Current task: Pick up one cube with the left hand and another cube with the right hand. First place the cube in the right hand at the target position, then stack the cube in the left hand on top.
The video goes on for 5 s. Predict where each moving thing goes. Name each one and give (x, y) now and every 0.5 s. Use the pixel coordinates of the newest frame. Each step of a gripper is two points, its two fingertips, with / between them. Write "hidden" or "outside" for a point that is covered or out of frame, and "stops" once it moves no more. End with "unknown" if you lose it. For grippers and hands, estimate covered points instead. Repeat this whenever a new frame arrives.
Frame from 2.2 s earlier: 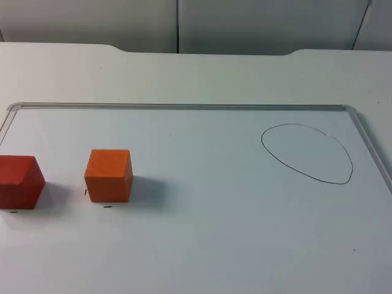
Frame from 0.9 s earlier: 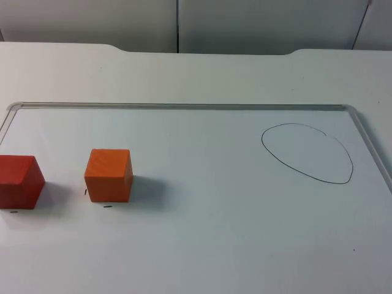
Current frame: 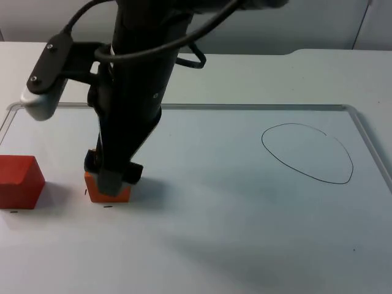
robot's left gripper: outside outside outside outside outside outside outside outside/(14, 117) outside/(31, 153) outside/(40, 183) outside/(35, 192)
robot's right gripper: (118, 168)/(131, 116) (112, 194)/(125, 143) (113, 178)/(120, 150) (102, 18)/outside outside outside outside outside outside outside outside

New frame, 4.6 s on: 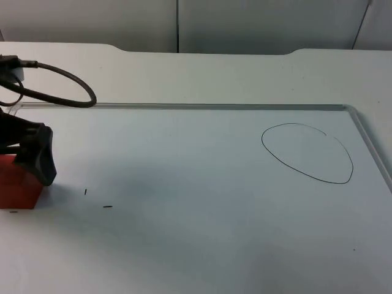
orange cube: hidden hidden hidden hidden hidden (387, 56) (336, 118) (312, 140) (308, 141) stops
robot's left gripper: outside/(41, 186) outside/(29, 193) outside/(9, 83) outside outside outside outside outside outside outside outside
robot's right gripper: outside outside outside outside outside outside (332, 112)/(363, 105) (313, 137)/(340, 130) (309, 138)/(336, 131) (298, 124)/(348, 113) outside

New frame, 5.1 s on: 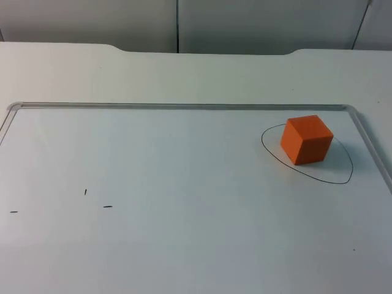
red cube: hidden hidden (291, 68) (313, 83) (318, 95) (320, 105) (321, 110) (318, 112) (319, 115) (323, 118) (317, 112)
robot's left gripper: outside outside (303, 64)/(320, 81) (317, 81)/(332, 95) (327, 90)/(341, 104) (327, 106)/(341, 120) (327, 107)/(341, 120) (325, 108)/(339, 122) (322, 111)/(339, 126) (326, 112)/(341, 129) (315, 108)/(331, 124)

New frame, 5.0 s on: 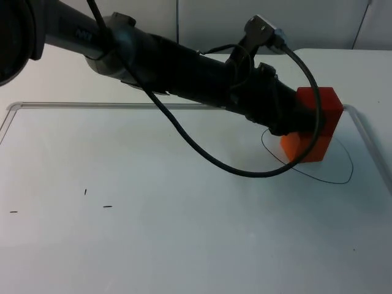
robot's left gripper: (315, 108)/(331, 124) (293, 113)/(305, 130) (250, 53)/(265, 62) outside outside outside outside outside outside outside outside

